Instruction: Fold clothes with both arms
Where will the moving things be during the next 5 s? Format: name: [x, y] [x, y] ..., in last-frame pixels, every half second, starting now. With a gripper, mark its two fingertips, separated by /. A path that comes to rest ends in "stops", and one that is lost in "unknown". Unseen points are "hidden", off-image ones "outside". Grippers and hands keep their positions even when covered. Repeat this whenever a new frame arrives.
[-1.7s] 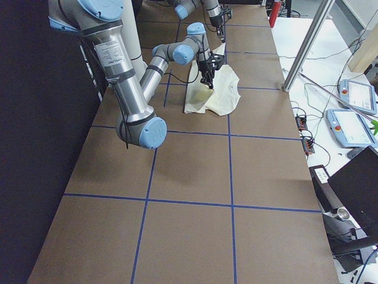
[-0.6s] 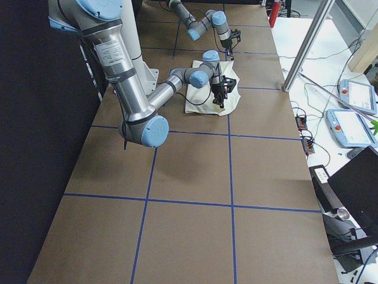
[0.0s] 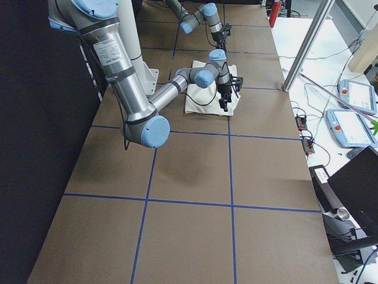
cream cloth garment: [212, 89] [212, 89] [212, 89] [212, 89] [213, 88] [218, 82] [226, 78] [236, 76] stops
robot's left gripper: [225, 53]/[223, 59] [205, 55]/[201, 61] [197, 60]/[194, 64] [195, 62]/[193, 65] [195, 63]/[195, 64] [213, 56]/[213, 56] [244, 57]/[244, 57] [259, 51]/[258, 54] [255, 44]/[252, 52] [254, 44]/[251, 51] [253, 43]/[249, 50]
robot's right gripper: [230, 103]/[226, 111] [231, 101]/[227, 111] [231, 100]/[227, 110] [231, 100]/[227, 110] [231, 99]/[227, 110] [231, 100]/[227, 110] [231, 97]/[227, 108] [229, 93]/[225, 104] [220, 78]/[218, 89] [209, 73]/[207, 80] [210, 78]/[209, 83]

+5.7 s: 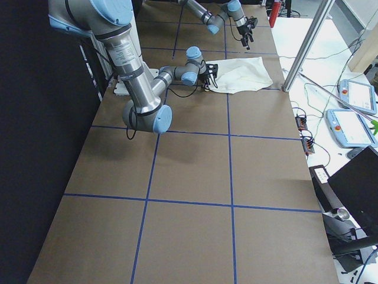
robot's left gripper: [252, 43]/[248, 50] [252, 43]/[248, 50] [252, 43]/[248, 51] [251, 43]/[248, 51] [251, 44]/[248, 51] [250, 45]/[247, 52] [247, 49]/[244, 55] stops

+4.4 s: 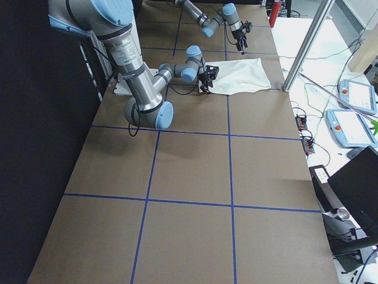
robot's left gripper: [246, 49]/[243, 55] [246, 49]/[243, 55] [245, 48]/[242, 55] [227, 50]/[224, 53] [209, 58]/[209, 60] [201, 64]/[202, 66] [200, 63]/[200, 64] [198, 63]/[198, 65] stops
robot's right gripper: [212, 87]/[209, 93] [211, 89]/[211, 89] stops

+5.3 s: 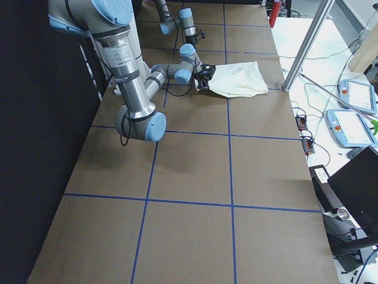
cream cloth garment: [232, 79] [217, 82] [208, 85] [213, 87] [217, 88] [219, 89] [221, 89] stops
robot's left gripper: [197, 64]/[197, 64] [188, 53]/[188, 53] [181, 49]/[181, 49] [196, 49]/[196, 49] [214, 55]/[214, 55] [224, 65]/[224, 65] [227, 66]/[227, 66] [228, 66]/[228, 66] [232, 61]/[231, 65] [232, 57]/[230, 62] [232, 57]/[230, 62]
robot's right gripper: [209, 89]/[209, 89] [187, 88]/[186, 88] [183, 84]/[183, 84] [200, 85]/[200, 85] [217, 90]/[217, 91] [224, 95]/[224, 96] [227, 98]/[227, 98] [229, 100]/[229, 100] [234, 94]/[231, 101] [227, 84]/[223, 94] [220, 84]/[219, 93]

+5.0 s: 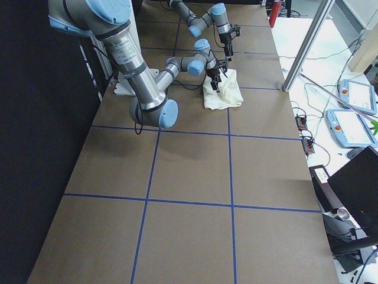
robot's left gripper: [232, 57]/[230, 62] [231, 57]/[229, 62] [231, 57]/[229, 62] [230, 57]/[228, 62] [221, 62]/[214, 64] [219, 65]/[208, 67] [217, 69]/[207, 70] [212, 73]/[203, 74] [206, 74]/[202, 74] [201, 74]/[201, 74] [206, 70]/[199, 69]
robot's right gripper: [220, 84]/[219, 93] [219, 89]/[219, 98] [231, 93]/[230, 100] [249, 91]/[247, 99] [254, 84]/[252, 94] stops

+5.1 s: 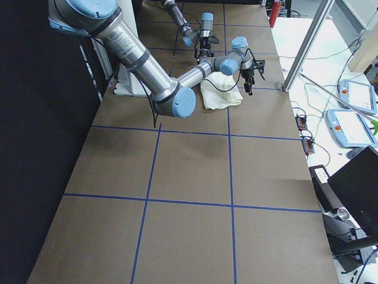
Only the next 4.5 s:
robot's left gripper: [208, 68]/[199, 66] [205, 63]/[198, 60] [203, 66]/[200, 62] [203, 70]/[202, 66] [206, 71]/[207, 67] [205, 74]/[206, 71] [203, 76]/[203, 74] [203, 76]/[203, 74] [212, 67]/[212, 65] [231, 43]/[228, 45]
robot's right gripper: [253, 85]/[251, 95] [253, 84]/[251, 94] [253, 84]/[251, 94] [253, 84]/[251, 94] [253, 84]/[251, 95] [253, 85]/[251, 95] [253, 85]/[251, 95] [253, 84]/[251, 94] [253, 87]/[252, 98] [257, 107]/[259, 121]

